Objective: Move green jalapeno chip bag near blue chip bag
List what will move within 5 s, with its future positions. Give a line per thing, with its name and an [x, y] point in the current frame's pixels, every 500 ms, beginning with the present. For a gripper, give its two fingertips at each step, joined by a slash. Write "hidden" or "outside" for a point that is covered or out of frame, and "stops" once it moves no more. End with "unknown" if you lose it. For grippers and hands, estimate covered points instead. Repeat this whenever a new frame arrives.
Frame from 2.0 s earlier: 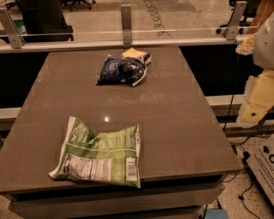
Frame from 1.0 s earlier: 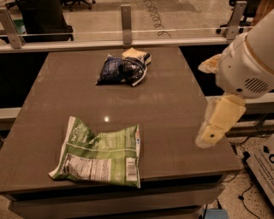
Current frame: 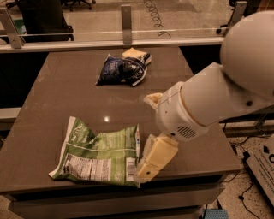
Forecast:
green jalapeno chip bag: [99, 154] [99, 154] [95, 156] [88, 158] [97, 148] [113, 130] [141, 106] [143, 105] [152, 99] [165, 89] [179, 79]
robot gripper: [140, 179]/[145, 99] [123, 188]/[132, 111] [113, 185]/[122, 122] [107, 175]/[115, 134] [117, 158]/[123, 130] [134, 138]/[138, 119] [162, 113]/[164, 98] [163, 112]/[165, 97] [171, 104]/[174, 90] [183, 93]/[186, 81] [195, 83]/[198, 72]

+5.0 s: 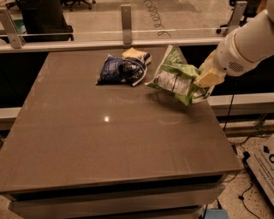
green jalapeno chip bag: [179, 79] [179, 77] [175, 75] [167, 73] [158, 72] [156, 72] [154, 73] [158, 76] stops
blue chip bag: [123, 70] [123, 70] [123, 70] [120, 69] [116, 68] stops
robot gripper: [195, 83]/[198, 72] [192, 79]/[195, 70] [188, 77]/[190, 68] [180, 76]/[182, 67] [172, 74]/[174, 66] [170, 75]/[173, 66] [168, 75]/[171, 66] [165, 83]/[170, 54] [169, 85]/[175, 45] [176, 82]/[184, 37] [195, 86]/[200, 35]

